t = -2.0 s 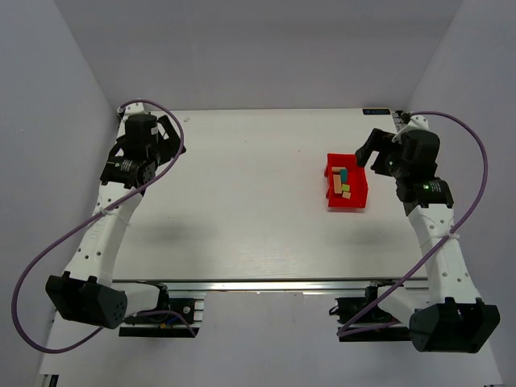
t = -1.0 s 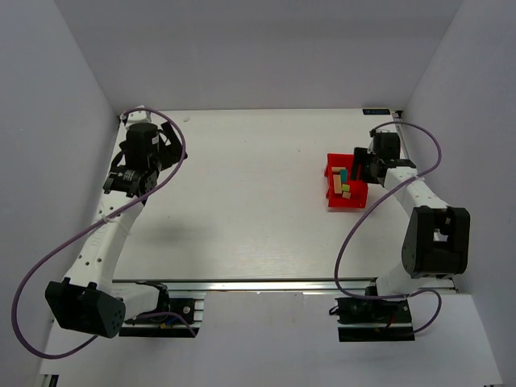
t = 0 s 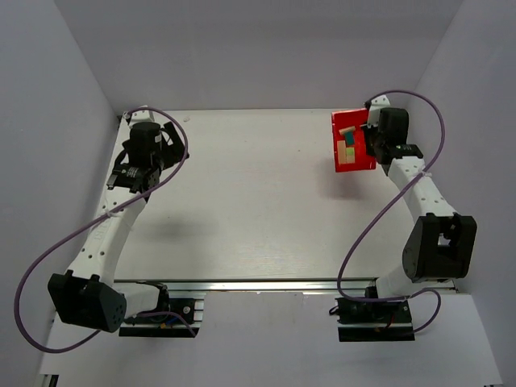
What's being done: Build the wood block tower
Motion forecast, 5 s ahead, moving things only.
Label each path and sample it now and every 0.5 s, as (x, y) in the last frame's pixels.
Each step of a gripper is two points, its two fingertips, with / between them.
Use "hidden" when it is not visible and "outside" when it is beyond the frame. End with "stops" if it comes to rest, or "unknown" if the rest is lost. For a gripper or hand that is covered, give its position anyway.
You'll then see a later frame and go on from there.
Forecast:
red plastic bin: (353, 140) (329, 143) (342, 159) (333, 164) (321, 168) (313, 171) (310, 172) (310, 172) (312, 172) (309, 173) (311, 162)
wooden arch block: (342, 152) (327, 152) hidden hidden hidden hidden hidden hidden hidden hidden hidden
small wooden cube: (351, 159) (339, 156) hidden hidden hidden hidden hidden hidden hidden hidden hidden
green cube: (350, 152) (336, 150) hidden hidden hidden hidden hidden hidden hidden hidden hidden
teal triangular block: (349, 139) (330, 139) hidden hidden hidden hidden hidden hidden hidden hidden hidden
wooden cylinder: (347, 130) (324, 134) hidden (338, 174) (327, 177) (321, 179) hidden hidden hidden hidden hidden
robot's left gripper: (154, 158)/(180, 148) (162, 156)/(188, 147) (164, 154)/(189, 146) (166, 158)/(192, 151) (169, 158)/(195, 152) stops
robot's right gripper: (370, 144)/(374, 143) (350, 134)/(353, 132) (347, 154)/(348, 150) (336, 155)/(335, 152) (320, 160)/(319, 157) (312, 160)/(310, 157) (306, 162)/(304, 159) (307, 162)/(306, 160) (312, 161)/(311, 158) (303, 164)/(301, 161) (306, 158)/(305, 155)

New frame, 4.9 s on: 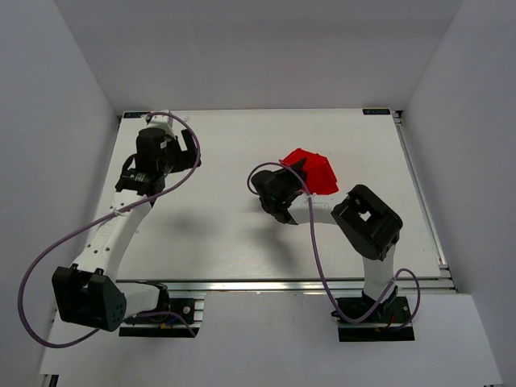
red plastic bin: (310, 172) (317, 132) (339, 144) (356, 155) (359, 156) stops
robot's left gripper: (172, 157)/(198, 153) (172, 158)/(198, 153) (176, 157)/(201, 152) (179, 159)/(203, 154) (183, 159)/(207, 155) (186, 153)/(210, 148) (188, 164)/(211, 156) (189, 173)/(211, 163) (194, 173)/(216, 164) (200, 169)/(221, 163) (200, 169)/(221, 163)
robot's right gripper: (307, 161)/(305, 159) (325, 130)/(326, 127) (360, 141)/(363, 140) (378, 155)/(381, 154) (372, 160)/(378, 159) (359, 139)/(382, 135) (301, 195)/(322, 188) (283, 222)/(301, 214) (286, 219)/(288, 218) (275, 217)/(290, 211) (274, 214)/(285, 212)

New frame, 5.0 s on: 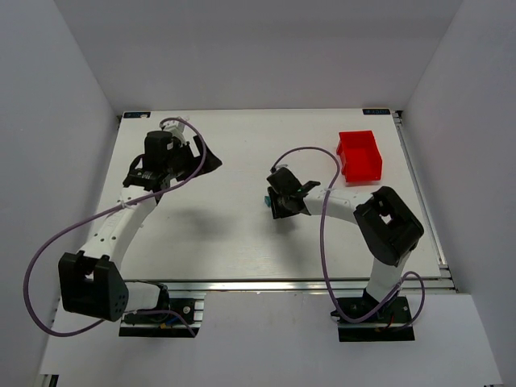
wooden arch block: hidden (275, 192) (255, 184) (252, 179) (246, 176) (247, 174) (249, 119) (230, 161) (225, 191) (227, 199) (228, 198)
robot's left gripper: (199, 169)/(220, 162) (214, 168)/(232, 167) (235, 171)/(238, 190) (242, 172)/(243, 186) (246, 171)/(247, 180) (248, 171)/(248, 175) (249, 110)/(253, 114) (229, 161)/(232, 166) (225, 189)/(227, 195) (229, 195)/(230, 201) (229, 186)/(232, 208)
robot's right gripper: (276, 214)/(284, 212) (274, 205)/(281, 203) (254, 198)/(256, 193) (253, 193)/(253, 186) (246, 191)/(245, 186) (246, 189)/(246, 184) (277, 155)/(298, 138) (318, 162)/(343, 155) (323, 166)/(349, 158) stops

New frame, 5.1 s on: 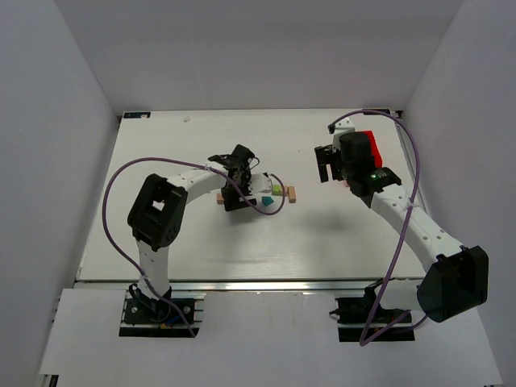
small wooden cube: (284, 191) (284, 191) (284, 191) (284, 191) hidden hidden hidden hidden hidden (255, 166) (230, 177)
wooden cylinder: (292, 194) (292, 194) (292, 194) (292, 194) hidden hidden (306, 190) (314, 187) (321, 185) (322, 183) hidden
robot's left gripper: (229, 186)/(233, 208) (237, 164)/(244, 188) (209, 143)/(237, 142) (195, 205)/(220, 195) (199, 209)/(223, 200) (196, 207)/(221, 198) (195, 205)/(220, 196) (195, 203)/(220, 195) (195, 203)/(220, 195) (188, 201)/(213, 191) (178, 198)/(198, 182)
robot's right gripper: (324, 168)/(349, 160) (320, 168)/(345, 160) (292, 164)/(313, 156) (276, 197)/(296, 190) (268, 211)/(288, 203) (271, 203)/(290, 198) (278, 192)/(293, 189) (280, 190)/(292, 188) (282, 185)/(288, 182) (260, 172)/(263, 165) (232, 178)/(231, 171)

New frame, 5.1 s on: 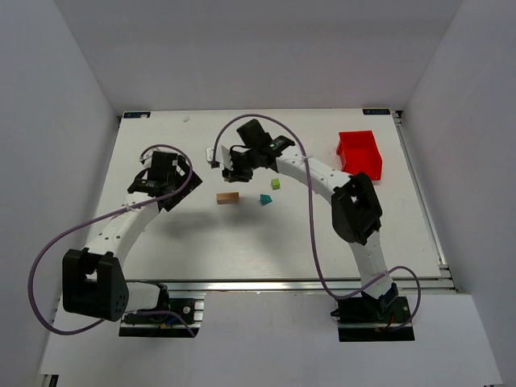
small wooden cube: (227, 178) hidden hidden hidden hidden hidden hidden hidden hidden (224, 193) (224, 193)
robot's left gripper: (179, 199)/(198, 182) (171, 204)/(189, 185) (170, 207)/(187, 188) (169, 206)/(186, 186) (170, 205)/(187, 186) (170, 205)/(187, 185) (170, 205)/(187, 185) (170, 205)/(187, 185) (166, 203)/(183, 183) (174, 187)/(193, 170) (177, 186)/(196, 170)
robot's right gripper: (228, 181)/(228, 174) (221, 194)/(221, 187) (224, 194)/(224, 187) (224, 196)/(224, 190) (225, 198)/(225, 191) (225, 198)/(225, 192) (225, 199)/(225, 191) (224, 206)/(224, 186) (225, 203)/(226, 180) (254, 173)/(269, 155) (267, 183)/(283, 177)

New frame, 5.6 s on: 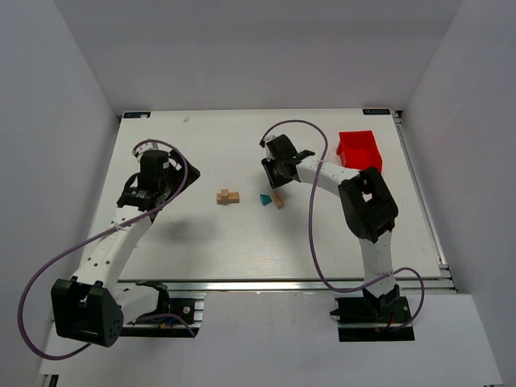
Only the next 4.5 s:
green cube: hidden (250, 178) (237, 192) (232, 195) stops
robot's right gripper: (272, 184)/(277, 182) (251, 180)/(252, 174) (240, 194)/(239, 188) (236, 196)/(236, 189) (235, 196)/(235, 190) (234, 196)/(233, 190) stops

